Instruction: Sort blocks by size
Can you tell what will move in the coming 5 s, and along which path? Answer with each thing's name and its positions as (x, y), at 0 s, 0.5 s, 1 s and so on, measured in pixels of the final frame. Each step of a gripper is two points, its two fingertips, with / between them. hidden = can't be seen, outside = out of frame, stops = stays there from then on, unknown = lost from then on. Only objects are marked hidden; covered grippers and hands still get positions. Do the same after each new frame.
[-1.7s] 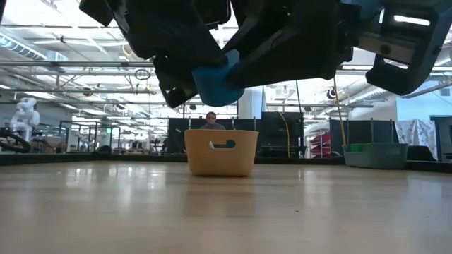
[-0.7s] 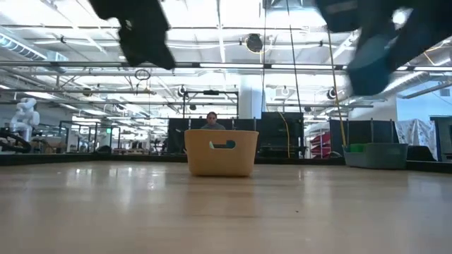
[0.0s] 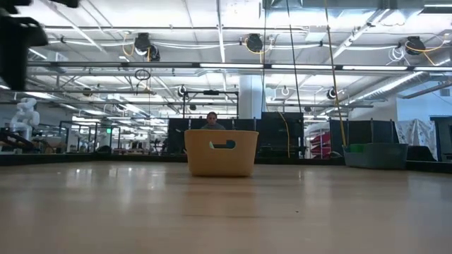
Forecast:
red rounded block: hidden hidden hidden hidden hidden hidden hidden (89, 103) (128, 90) (193, 68) (234, 53)
robot's left gripper: (21, 90)/outside outside outside outside outside outside outside (23, 143)/outside (159, 95)/(146, 71) (205, 94)/(198, 68) (236, 72)/(232, 45)
robot's right gripper: outside outside outside outside outside outside outside (450, 23)/(403, 25) (314, 63)/(292, 46) (254, 55)/(237, 39) (239, 67)/(223, 50)

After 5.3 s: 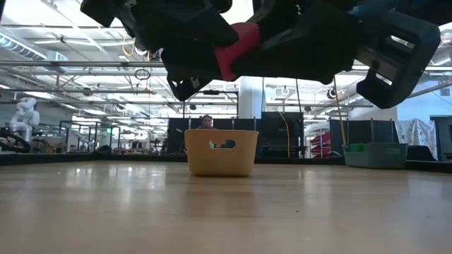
red rounded block: (237, 51) (238, 56) (315, 48) (408, 69) hidden hidden hidden hidden hidden hidden hidden
robot's left gripper: (237, 70)/(233, 42) (241, 79)/(237, 37) (208, 108)/(197, 64) (65, 171)/(30, 144) outside outside outside outside outside outside outside
robot's right gripper: (234, 64)/(222, 52) (234, 62)/(227, 56) (288, 66)/(275, 61) (411, 72)/(389, 72) outside outside outside outside outside outside outside

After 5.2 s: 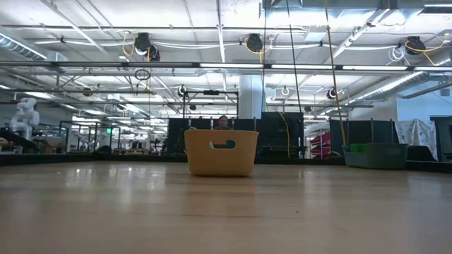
red rounded block: hidden hidden hidden hidden (128, 78) (204, 61) (226, 72) (245, 77) (255, 68) (318, 69) (451, 75)
robot's left gripper: outside outside outside outside (138, 91)/(135, 67) (201, 95)/(201, 70) (226, 99)/(227, 70) (247, 94)/(250, 66) (248, 89)/(250, 59) (221, 102)/(221, 42) (76, 112)/(67, 87)
robot's right gripper: outside outside outside (445, 23)/(403, 27) (310, 31)/(291, 25) (250, 48)/(236, 40) (240, 83)/(224, 66) (241, 81)/(223, 63) (236, 78)/(227, 68) (289, 70)/(274, 62) outside

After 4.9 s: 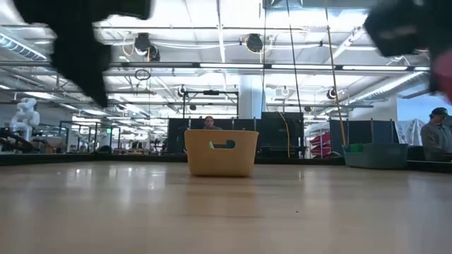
robot's left gripper: (112, 107)/(104, 73) outside outside outside outside outside outside outside outside outside (99, 124)/(91, 110)
robot's right gripper: outside/(433, 81) outside outside outside outside outside outside outside outside (433, 36)/(405, 32) (336, 70)/(315, 57)

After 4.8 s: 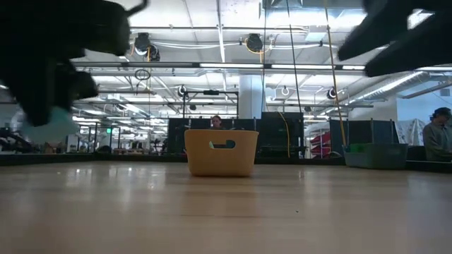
light blue cube: (49, 124) (129, 91) (192, 64) (215, 39) (214, 35) (234, 45) (311, 50) hidden hidden hidden hidden
robot's left gripper: (58, 136)/(42, 126) (155, 93)/(149, 74) (194, 79)/(189, 56) (220, 52)/(217, 26) (224, 48)/(221, 20) (220, 51)/(216, 22) (185, 29)/outside (199, 16)/outside (214, 31)/(211, 8) (215, 34)/(213, 12) (131, 89)/(131, 72)
robot's right gripper: (367, 66)/(346, 54) (268, 68)/(253, 52) (221, 45)/(214, 34) (211, 46)/(203, 35) (211, 44)/(203, 34) (210, 40)/(206, 36) (266, 53)/(259, 50) outside/(441, 32) outside outside outside

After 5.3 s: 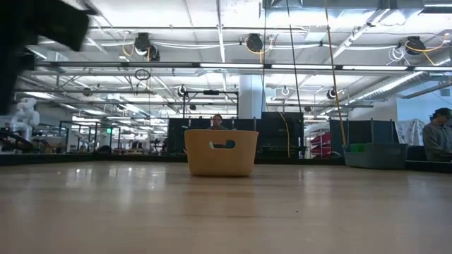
large blue block: hidden hidden hidden hidden hidden hidden hidden hidden (208, 75) (268, 76) (287, 46)
robot's left gripper: (7, 115)/(0, 109) outside outside outside outside outside outside (102, 76)/(103, 40) (215, 100)/(221, 66) (277, 94)/(286, 59) (301, 58)/(309, 14)
robot's right gripper: outside outside outside outside outside outside outside outside (299, 35)/(268, 24) (296, 36)/(260, 25) (304, 49)/(267, 36)

